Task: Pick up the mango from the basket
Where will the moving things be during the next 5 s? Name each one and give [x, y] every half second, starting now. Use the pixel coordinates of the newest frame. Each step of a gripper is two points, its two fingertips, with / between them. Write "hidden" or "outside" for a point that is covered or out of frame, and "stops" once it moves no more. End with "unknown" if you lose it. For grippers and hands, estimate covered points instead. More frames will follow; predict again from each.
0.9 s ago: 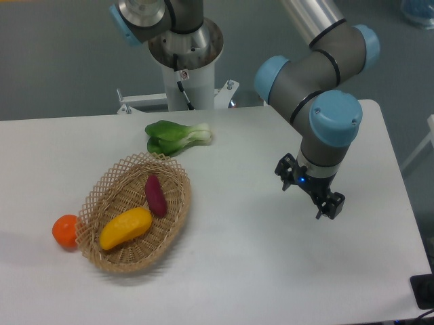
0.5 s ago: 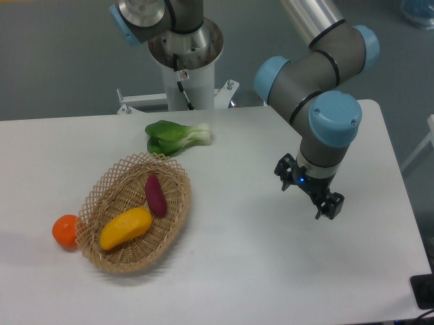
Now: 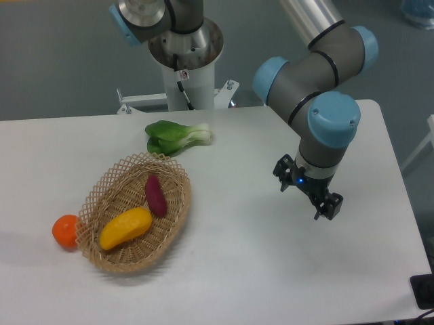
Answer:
gripper: [317, 215]/[286, 190] [310, 215]/[278, 191] [277, 226]/[244, 202] [238, 233]/[203, 212] [200, 223]/[166, 203] [162, 218]/[132, 196] [153, 223]/[123, 201] [151, 228]/[122, 206] [148, 227]/[119, 206] [151, 227]/[123, 206] [141, 222]/[130, 214]

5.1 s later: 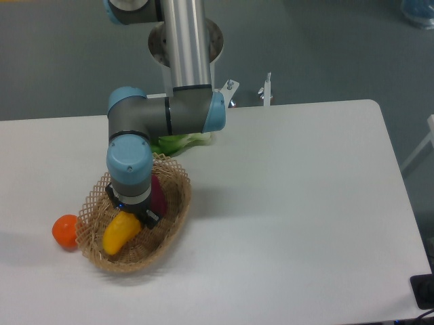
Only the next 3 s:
yellow mango: [123, 231] [125, 232] [147, 238] [181, 238] [220, 234] [257, 230] [273, 225]
gripper: [141, 222]/[130, 215] [142, 223]/[132, 215] [163, 230]/[151, 223] [197, 234]/[184, 228] [243, 227]/[229, 221] [275, 221]/[261, 215] [294, 217]/[281, 210]

